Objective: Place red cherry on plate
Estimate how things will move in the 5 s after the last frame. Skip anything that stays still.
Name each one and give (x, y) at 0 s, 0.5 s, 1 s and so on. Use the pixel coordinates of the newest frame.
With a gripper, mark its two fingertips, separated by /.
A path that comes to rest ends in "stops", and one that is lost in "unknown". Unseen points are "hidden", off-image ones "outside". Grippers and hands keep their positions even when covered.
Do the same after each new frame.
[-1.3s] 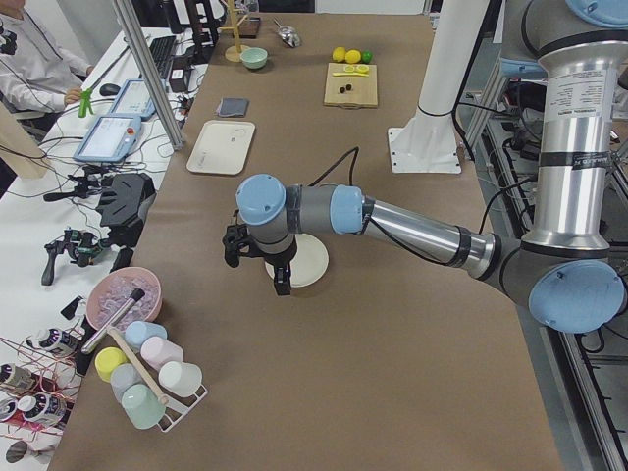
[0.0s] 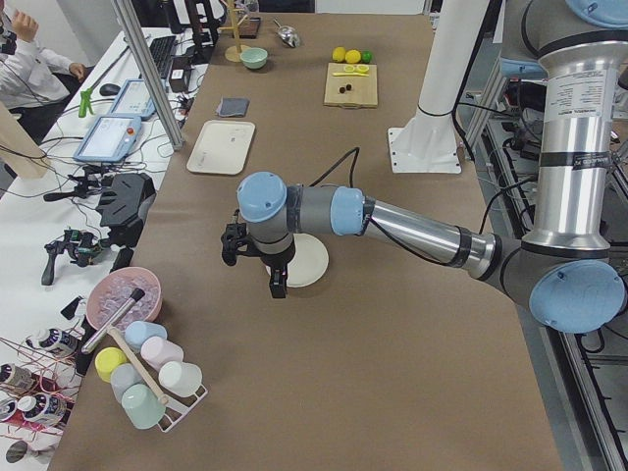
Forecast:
round cream plate: (296, 260) (296, 260) (296, 260) (296, 260) (296, 260) (296, 260) (297, 257) (300, 251) (304, 243) (304, 218) (301, 183)
robot's left gripper: (282, 292)/(285, 258) (289, 284)/(294, 251) (297, 299)/(305, 268) (291, 297)/(297, 269) (289, 293)/(295, 266) (289, 300)/(294, 275) (290, 294)/(292, 284) (292, 287)/(292, 285) (297, 276)/(298, 275) (293, 255)/(293, 254) (285, 203)/(285, 202)

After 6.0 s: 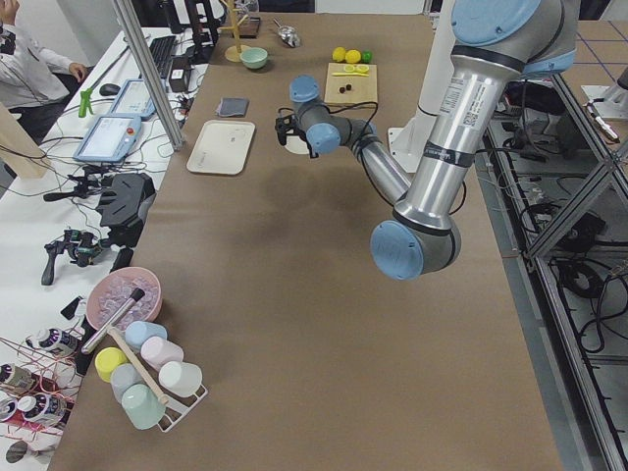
robot's left gripper: (314, 158)/(313, 157) (321, 152)/(320, 151) (321, 157)/(321, 156) (319, 160)/(319, 159) (320, 166)/(318, 152) (317, 171)/(315, 150) (295, 199)/(294, 174) (287, 237)/(287, 210) (267, 274)/(266, 245) (255, 289)/(255, 256) (265, 243)/(266, 211)

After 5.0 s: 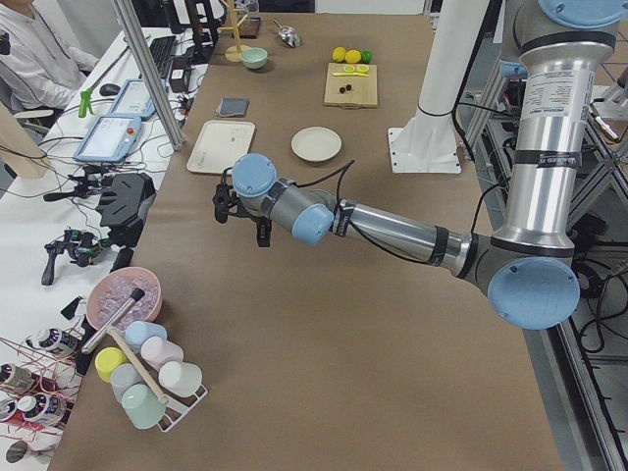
robot's left gripper: (265, 241)/(267, 210) (273, 230)/(275, 199) (277, 232)/(279, 201) (279, 235)/(280, 204) (279, 237)/(280, 205) (277, 241)/(278, 210) (277, 244)/(278, 214) (276, 254)/(277, 223) stops
robot's right gripper: outside outside outside (337, 16)/(333, 9) (329, 45)/(327, 37) (333, 70)/(330, 60) (342, 80)/(339, 69) (349, 91)/(345, 80) stops

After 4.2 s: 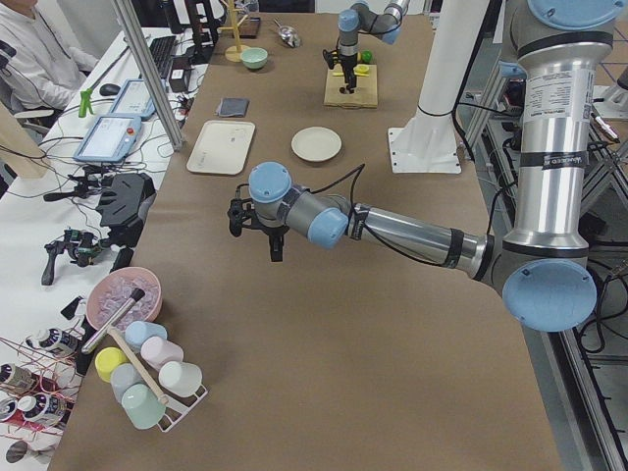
pair of dark red cherries: (345, 88) (345, 88) (345, 88) (346, 87) (346, 85) (339, 67) (330, 45) (323, 40) (322, 73) (321, 104) (319, 122)
robot's left gripper: (277, 256)/(278, 226) (277, 256)/(278, 226) (277, 255)/(278, 225) (277, 254)/(278, 224) (277, 251)/(278, 221) (277, 243)/(279, 213) (277, 235)/(280, 205) (282, 234)/(285, 203) (285, 235)/(287, 204) stops
robot's right gripper: (350, 95)/(346, 86) (349, 94)/(345, 85) (349, 92)/(346, 84) (348, 89)/(347, 87) (348, 85)/(348, 83) (341, 53)/(341, 52) (329, 26)/(328, 24) (330, 31)/(329, 30) (333, 61)/(332, 59) (323, 100)/(323, 98) (314, 125)/(314, 123)

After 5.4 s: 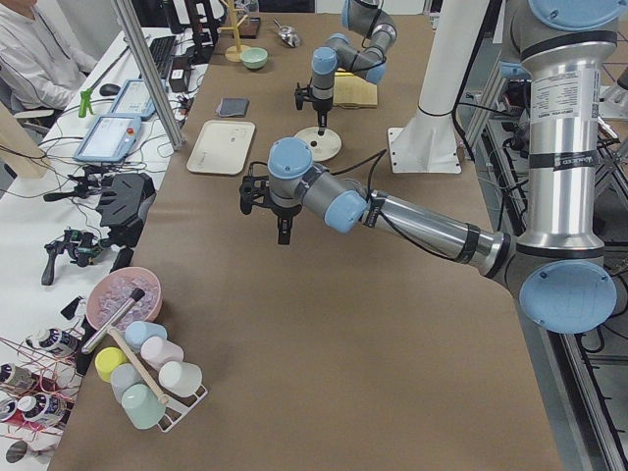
robot's left gripper: (283, 239)/(285, 209) (286, 241)/(288, 210) (286, 239)/(289, 209) (287, 249)/(288, 218) (283, 282)/(287, 251) (292, 285)/(298, 253) (316, 273)/(323, 241) (316, 274)/(324, 242) (301, 268)/(308, 237) (289, 275)/(299, 245) (269, 280)/(275, 247)
robot's right gripper: (319, 133)/(319, 131) (321, 139)/(320, 130) (319, 127)/(319, 113) (312, 73)/(312, 61) (318, 33)/(316, 22) (326, 7)/outside outside outside outside outside outside

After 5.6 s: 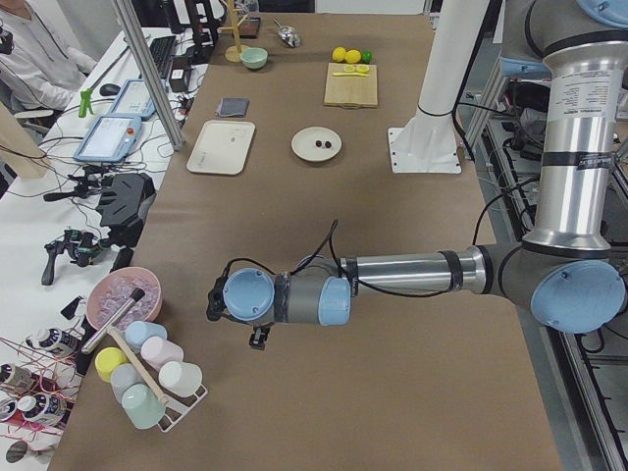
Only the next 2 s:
robot's left gripper: (263, 336)/(273, 300) (262, 369)/(270, 330) (265, 376)/(271, 336) stops

